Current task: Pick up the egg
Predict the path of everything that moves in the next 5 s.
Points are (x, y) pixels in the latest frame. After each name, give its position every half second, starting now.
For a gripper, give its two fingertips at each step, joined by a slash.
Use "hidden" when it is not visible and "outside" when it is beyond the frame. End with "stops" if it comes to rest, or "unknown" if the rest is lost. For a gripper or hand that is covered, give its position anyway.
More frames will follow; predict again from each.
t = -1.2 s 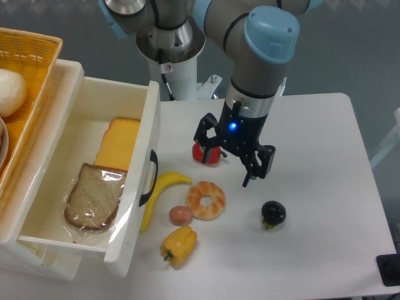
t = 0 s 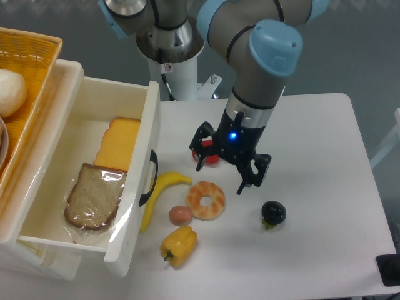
gripper: (236, 191)/(199, 170) (234, 210)/(200, 189) (228, 217)/(200, 191) (215, 219)/(198, 189) (201, 221)/(187, 190) (191, 220)/(179, 189) (190, 219)/(179, 188) (189, 219)/(179, 188) (188, 220)/(177, 189) (188, 223)/(178, 192) (190, 227)/(179, 196)

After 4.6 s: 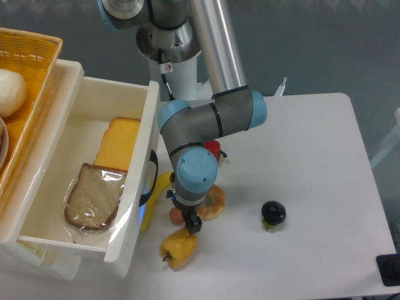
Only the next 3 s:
brown egg: (181, 216) (181, 216) (181, 216) (181, 215) (185, 213) (188, 210) (196, 200)
gripper: (188, 223)/(178, 193) (189, 227)/(178, 197) (186, 228)/(176, 197) (185, 225)/(177, 201) (183, 221)/(178, 206) (187, 222)/(182, 208) (202, 207)/(196, 193)

